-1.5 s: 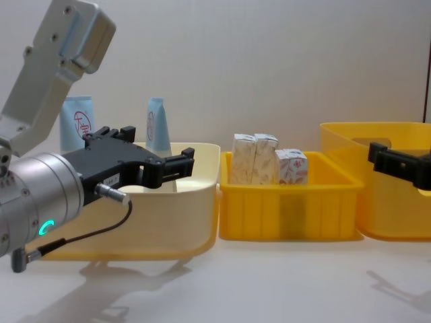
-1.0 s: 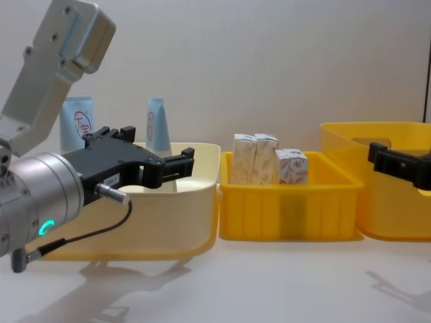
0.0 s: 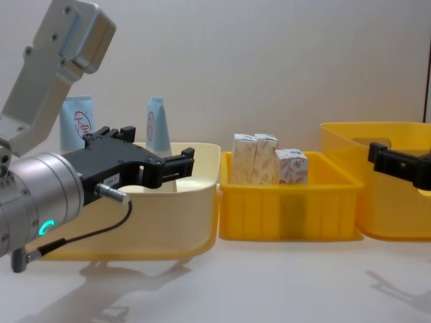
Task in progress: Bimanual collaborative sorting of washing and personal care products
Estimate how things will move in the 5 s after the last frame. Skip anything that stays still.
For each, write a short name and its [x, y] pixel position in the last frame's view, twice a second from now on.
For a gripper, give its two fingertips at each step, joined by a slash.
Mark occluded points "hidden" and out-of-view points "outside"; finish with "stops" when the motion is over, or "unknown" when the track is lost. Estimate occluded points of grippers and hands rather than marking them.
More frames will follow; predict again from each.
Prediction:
right gripper: [372, 153]/[430, 143] [344, 150]/[399, 139] [316, 146]/[368, 136] [291, 145]/[342, 134] [283, 149]/[333, 138] [274, 154]/[324, 142] [261, 158]/[311, 146] [258, 157]/[309, 146] [265, 154]/[317, 145] [260, 157]/[314, 148] [252, 163]/[308, 154]

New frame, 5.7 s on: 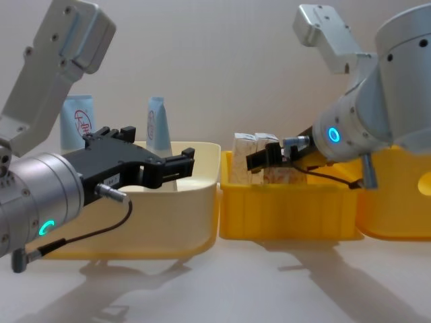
red floral tissue pack: [285, 188] [284, 187] [284, 187] [283, 185] [281, 163] [287, 103] [328, 46] [368, 30] hidden hidden hidden
right gripper: [249, 163]/[310, 155] [255, 163]/[303, 157] [261, 162]/[296, 159] [263, 161]/[291, 159] [261, 141]/[290, 139] [267, 84]/[296, 81] [307, 28]/[336, 25] [346, 13]/[377, 9] outside outside outside

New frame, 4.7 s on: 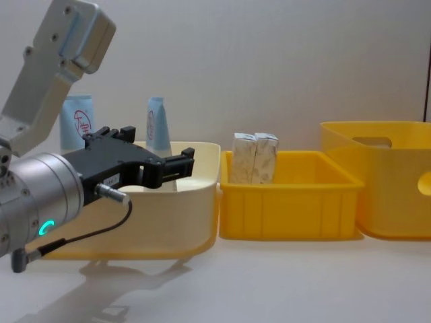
red floral tissue pack: hidden hidden [430, 119] [430, 162] [430, 188] hidden hidden hidden hidden hidden hidden
left gripper: [130, 133]/[190, 159] [130, 133]/[190, 159] [130, 133]/[190, 159] [130, 132]/[190, 158] [132, 129]/[191, 155] [137, 125]/[192, 147] [135, 126]/[188, 148] [140, 137]/[189, 157] [147, 144]/[187, 159] [160, 150]/[180, 158] [164, 151]/[179, 157]
right gripper: outside outside [411, 93]/[430, 90] [392, 115]/[430, 114] [379, 117]/[430, 116] [374, 90]/[430, 87] [371, 73]/[429, 71] [369, 67]/[427, 65] stops

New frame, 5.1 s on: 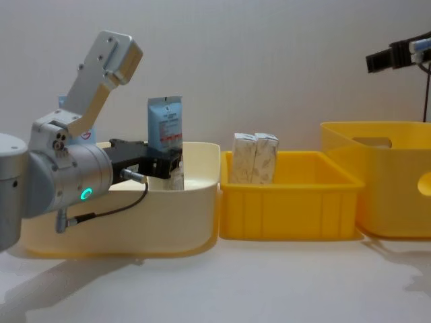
blue and white tube: [166, 161] [167, 155] [174, 108] [185, 62] [196, 45] [203, 38] [201, 44] [199, 43] [205, 38] [217, 28] [229, 23]
left gripper: [164, 151]/[178, 157] [165, 142]/[180, 148] [172, 97]/[187, 103] [183, 49]/[198, 54] [194, 28]/[209, 32] [200, 19]/[216, 22] [198, 25]/[215, 28] [197, 24]/[213, 27] [202, 18]/[219, 20] [215, 7]/[231, 9] [226, 2]/[244, 4]
right gripper: [369, 65]/[427, 63] [369, 65]/[427, 63] [367, 64]/[423, 61] [350, 60]/[401, 52] [312, 57]/[358, 47] [281, 56]/[323, 44] [260, 60]/[299, 47] [234, 68]/[270, 54] [217, 74]/[252, 59] [206, 78]/[241, 63] [197, 78]/[231, 64]

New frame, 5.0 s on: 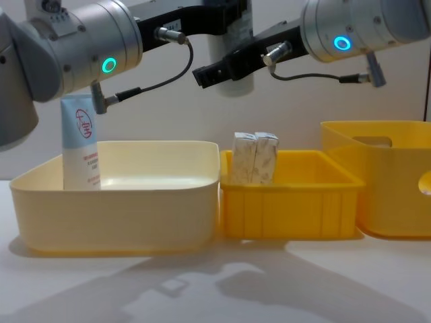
blue and white tube: [229, 23] [232, 26] [234, 25] [234, 25] [233, 25] [271, 11] [333, 3] [391, 3] [422, 20] [427, 42] [428, 88]
left gripper: [226, 2]/[244, 4] [232, 1]/[249, 3] [233, 1]/[251, 3] [233, 1]/[251, 3] [215, 1]/[263, 5] [204, 0]/[269, 7] stops
right gripper: [197, 78]/[231, 64] [199, 74]/[220, 67] [201, 73]/[222, 66] [201, 73]/[222, 66] [202, 72]/[223, 65] [241, 60]/[261, 53] [304, 41]/[325, 35] [364, 41]/[385, 36] [402, 66]/[423, 60] [407, 89]/[428, 83] [400, 98]/[429, 93]

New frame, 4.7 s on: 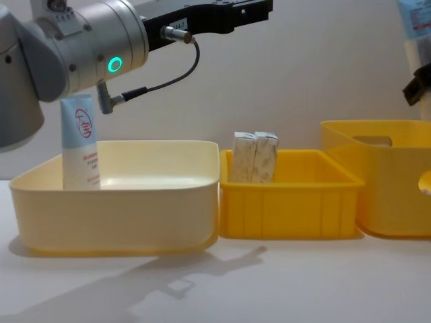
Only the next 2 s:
blue and white tube: [428, 50] [428, 113] [429, 168] [430, 186] [430, 186]
right gripper: [407, 97]/[428, 91] [395, 99]/[429, 95] [385, 101]/[430, 98] stops

